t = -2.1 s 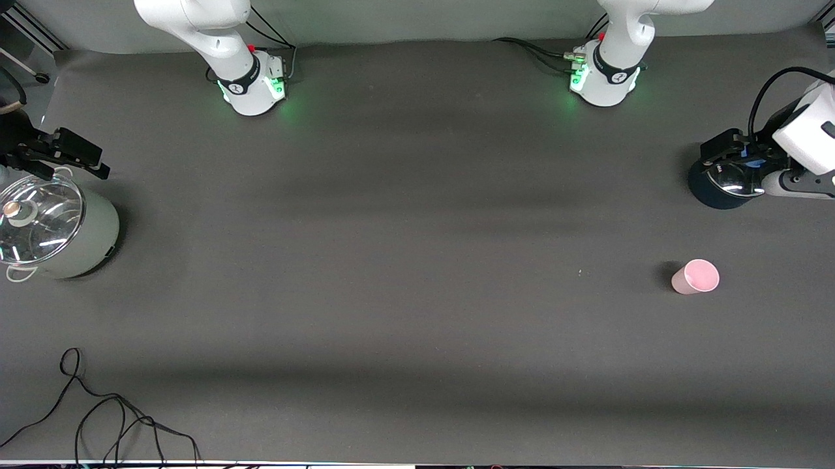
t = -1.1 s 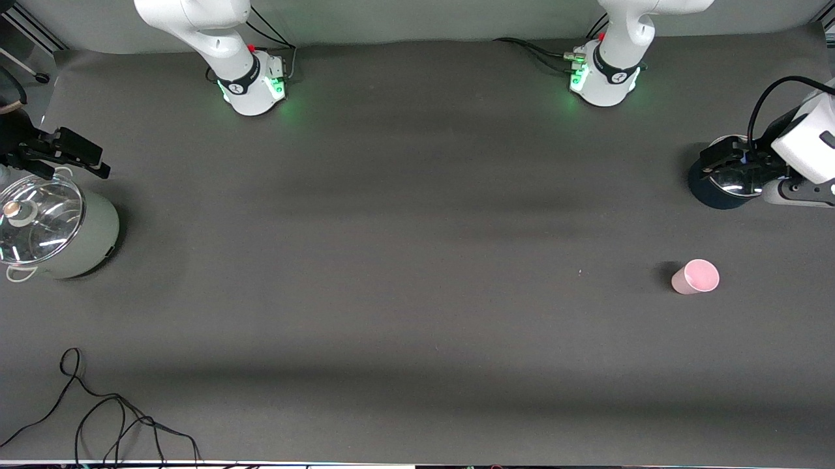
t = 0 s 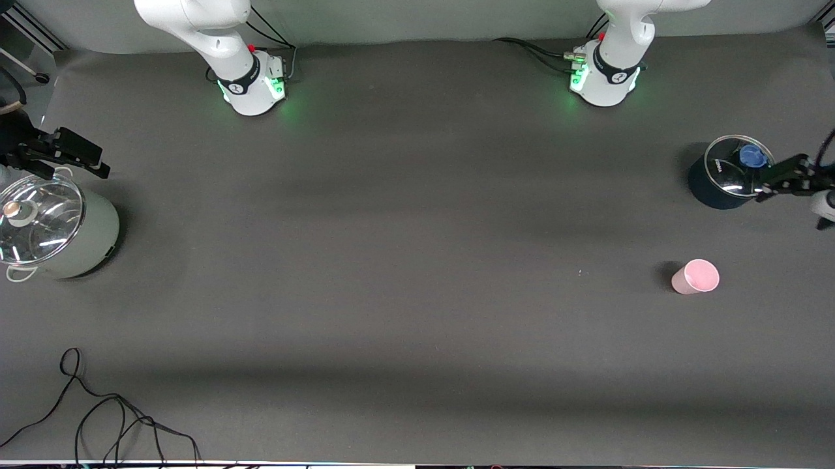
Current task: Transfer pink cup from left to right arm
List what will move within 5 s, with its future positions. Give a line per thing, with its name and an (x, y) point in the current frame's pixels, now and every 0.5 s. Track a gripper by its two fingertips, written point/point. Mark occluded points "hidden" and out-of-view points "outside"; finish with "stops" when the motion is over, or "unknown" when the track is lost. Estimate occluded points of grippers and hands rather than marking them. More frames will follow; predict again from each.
robot's left gripper: (762, 199)/(818, 225) (794, 217)/(833, 258) (799, 232)/(824, 275) (769, 242)/(786, 282) (741, 249)/(758, 285) (714, 253)/(730, 288) (699, 256)/(714, 289) (694, 265)/(710, 297) (682, 269)/(697, 302) (680, 270)/(695, 303) (679, 275)/(690, 299)

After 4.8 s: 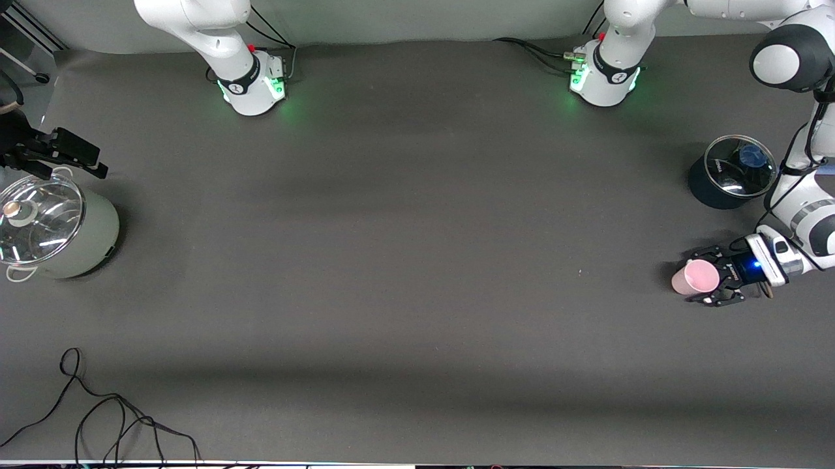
pink cup: (695, 278) (695, 282) (683, 310) (669, 337) (605, 338) (500, 271) (439, 219) (407, 194) (397, 190) stops
robot's left gripper: (679, 272)/(693, 301) (679, 276)/(689, 299) (675, 294)/(686, 318) (648, 329)/(661, 356) (584, 336)/(603, 365) (479, 265)/(500, 293) (421, 212)/(439, 239) (397, 191)/(415, 219) (389, 189)/(407, 217) stops
robot's right gripper: (52, 175)/(103, 174) (52, 175)/(103, 174) (52, 175)/(103, 174) (60, 177)/(109, 176) (71, 185)/(119, 184) (81, 185)/(126, 188) (143, 175)/(169, 205) (208, 174)/(215, 221) (288, 132)/(302, 177) (353, 123)/(371, 166) (379, 136)/(399, 177)

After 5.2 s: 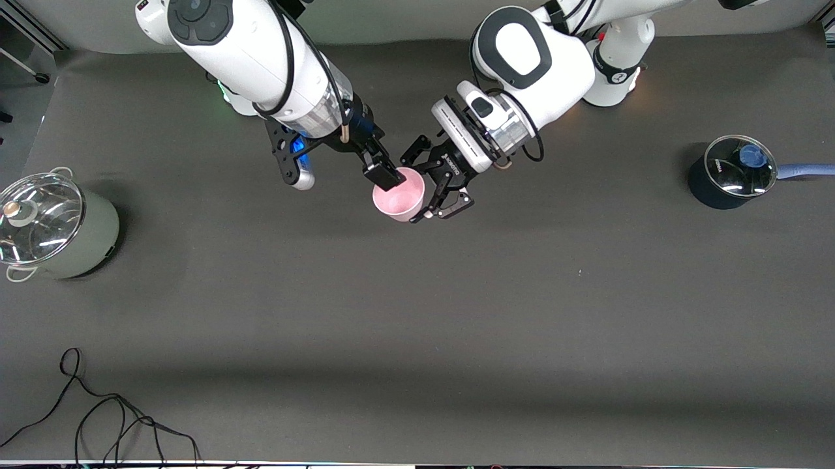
pink cup: (399, 194) (399, 194) (394, 191) (394, 191) (390, 193) (333, 204) (268, 221) (207, 242) (204, 258) (217, 256) (237, 259)
robot's left gripper: (390, 193)/(409, 220) (390, 193)/(409, 221) (386, 188)/(404, 216) (389, 191)/(411, 223) (393, 191)/(421, 230) (410, 209)/(443, 248) (460, 255)/(496, 292) (505, 270)/(534, 310) (531, 259)/(552, 302) (602, 229)/(611, 272) (680, 199)/(693, 237)
robot's right gripper: (381, 139)/(400, 181) (389, 156)/(400, 181) (394, 172)/(395, 174) (394, 173)/(395, 175) (389, 175)/(390, 177) (330, 188)/(331, 190) (221, 206)/(223, 207) (179, 236)/(181, 236) (187, 255)/(189, 255) (204, 253)/(206, 253) (223, 257)/(225, 257)

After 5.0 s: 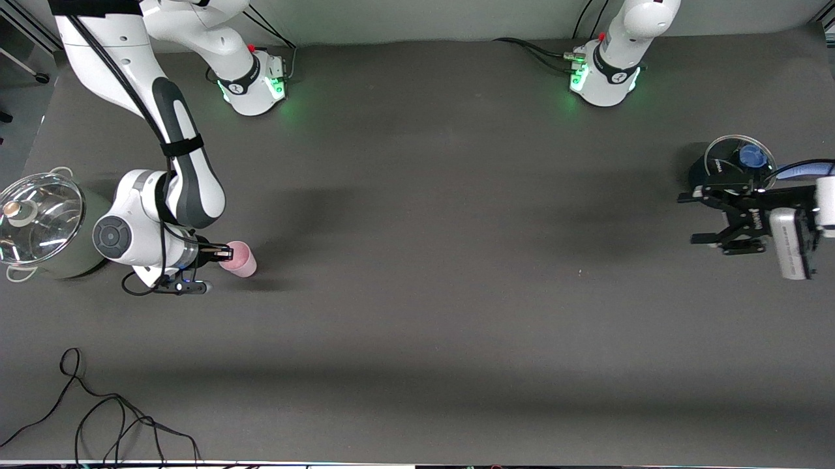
robot's left gripper: (678, 199)/(691, 237) (711, 187)/(742, 220) (736, 171)/(790, 189) (741, 171)/(800, 181) (752, 176)/(814, 184) (740, 184)/(803, 191) (731, 172)/(795, 177) (719, 158)/(781, 164) (707, 161)/(765, 168) stops
robot's right gripper: (223, 257)/(225, 257) (213, 259)/(225, 259) (177, 262)/(213, 262) (112, 244)/(153, 243) (45, 197)/(98, 196) (49, 196)/(102, 196) (59, 192)/(112, 191) (75, 189)/(128, 187) (77, 181)/(129, 180) (76, 180)/(129, 179) (82, 194)/(135, 193)

